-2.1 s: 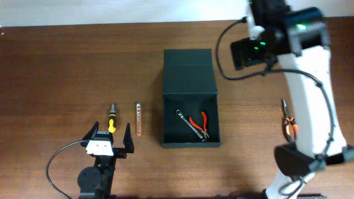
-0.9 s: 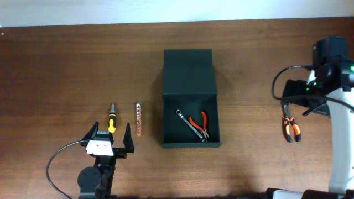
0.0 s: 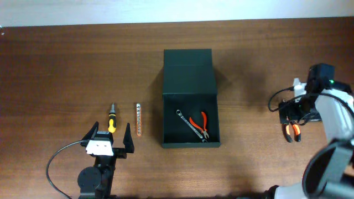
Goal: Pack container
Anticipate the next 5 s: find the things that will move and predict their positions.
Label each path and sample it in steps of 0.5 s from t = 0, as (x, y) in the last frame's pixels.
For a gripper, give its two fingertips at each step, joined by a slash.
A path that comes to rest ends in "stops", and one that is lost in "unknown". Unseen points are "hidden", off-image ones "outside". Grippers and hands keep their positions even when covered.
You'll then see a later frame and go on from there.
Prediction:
orange and black long-nose pliers: (290, 122) (290, 122) (290, 122) (290, 122) (289, 123) (289, 124) (291, 122) (292, 112) (280, 89) (224, 82) (193, 102)
robot's right gripper: (282, 120)/(310, 119) (276, 127)/(301, 126) (277, 122)/(302, 120) (275, 123)/(299, 121) (280, 123)/(293, 122) (282, 124)/(292, 123) (284, 123)/(291, 123) (292, 111)/(299, 111) (277, 83)/(283, 81) (212, 80)/(215, 76) (185, 103)/(187, 98)

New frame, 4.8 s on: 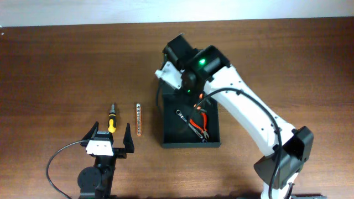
orange and black long-nose pliers: (192, 95) (195, 112) (195, 121) (195, 125) (193, 127) (190, 130) stops
robot's left gripper: (98, 123)/(128, 124) (98, 123)/(128, 124) (98, 123)/(128, 124) (98, 123)/(128, 124) (98, 123)/(128, 124) (98, 123)/(128, 124) (98, 123)/(128, 124) (98, 123)/(128, 124) (98, 123)/(128, 124) (103, 123)/(132, 127) (102, 100)/(131, 104)
robot's right gripper: (186, 96)/(189, 91) (188, 112)/(190, 108) (188, 120)/(190, 116) (191, 127)/(193, 123) (190, 129)/(193, 121) (184, 133)/(196, 112) (197, 78)/(219, 59) (281, 52)/(317, 52) (287, 62)/(318, 68) (281, 66)/(310, 72) (280, 66)/(310, 72)

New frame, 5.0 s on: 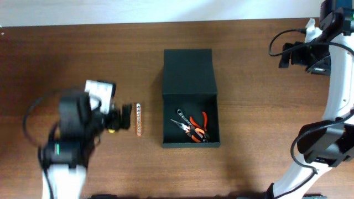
robot's left gripper: (102, 100)/(131, 104) (116, 110)/(142, 109) (116, 112)/(143, 110) (117, 122)/(143, 118) (121, 118)/(147, 115) (122, 117)/(147, 114) (123, 115)/(148, 113) (126, 118)/(151, 115) (127, 121)/(151, 118) (128, 122)/(152, 120) (124, 124)/(149, 122)

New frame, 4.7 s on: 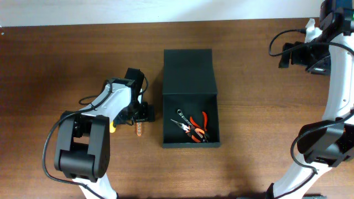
orange socket rail: (139, 119) (139, 119) (139, 119) (139, 119) (139, 119) (138, 119) (138, 107) (144, 80) (174, 95) (183, 109) (189, 116)
robot's left gripper: (125, 124)/(150, 122) (124, 124)/(149, 122) (125, 123)/(149, 121) (125, 123)/(150, 121) (130, 124)/(146, 122) (135, 122)/(141, 121) (136, 119)/(139, 118) (145, 78)/(149, 78) (184, 99)/(187, 101) (183, 111)/(186, 113) (186, 115)/(188, 117)

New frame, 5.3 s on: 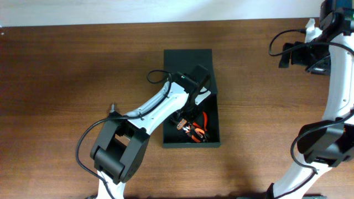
robot's left gripper: (188, 115)/(191, 117) (189, 115)/(191, 117) (184, 114)/(196, 123) (188, 88)/(204, 100) (139, 73)/(167, 82) (74, 76)/(107, 71) (77, 119)/(106, 110) (89, 126)/(115, 119) (96, 125)/(122, 120) (94, 122)/(119, 118) (96, 125)/(121, 122)

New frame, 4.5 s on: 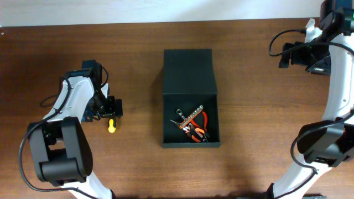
yellow and black stubby screwdriver: (112, 118) (112, 118) (112, 118) (112, 118) (112, 118) (112, 118) (112, 118) (112, 117) (110, 112) (115, 103) (154, 102)
robot's left gripper: (94, 122)/(119, 118) (96, 125)/(121, 122) (100, 125)/(125, 123) (101, 124)/(126, 121) (98, 125)/(123, 120) (101, 125)/(125, 121) (101, 125)/(125, 121) (108, 125)/(118, 123) (110, 125)/(116, 124) (107, 96)/(114, 95) (164, 87)/(171, 90)

